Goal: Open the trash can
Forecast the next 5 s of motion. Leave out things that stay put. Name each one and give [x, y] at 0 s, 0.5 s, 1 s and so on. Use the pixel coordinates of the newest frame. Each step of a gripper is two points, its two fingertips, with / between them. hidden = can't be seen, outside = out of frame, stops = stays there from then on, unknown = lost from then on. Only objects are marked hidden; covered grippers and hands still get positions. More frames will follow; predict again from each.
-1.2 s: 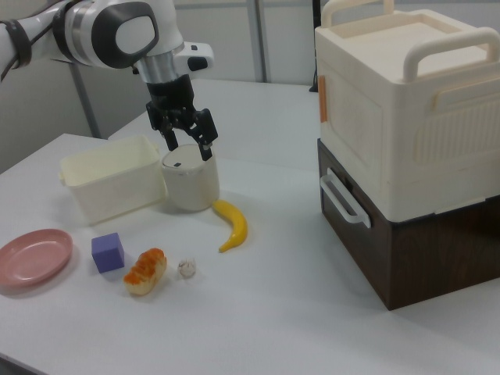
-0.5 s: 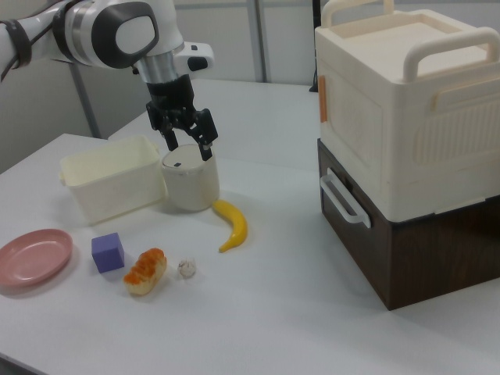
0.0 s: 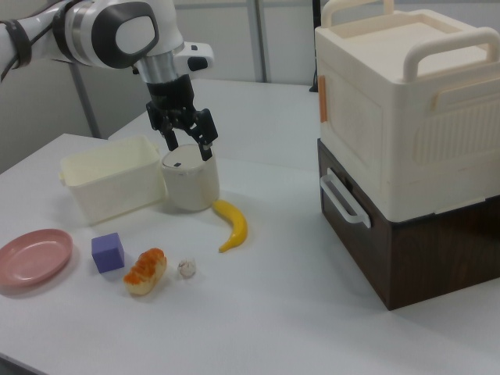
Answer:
gripper: [208, 158]/[178, 149] [209, 159]/[178, 150] [208, 159]/[178, 151] [202, 164]/[171, 156] [192, 184]/[161, 174] [193, 176]/[168, 169] [184, 154]/[179, 153] [187, 147]/[185, 147] [181, 161]/[178, 160] [183, 150]/[181, 150] [185, 146]/[167, 143]

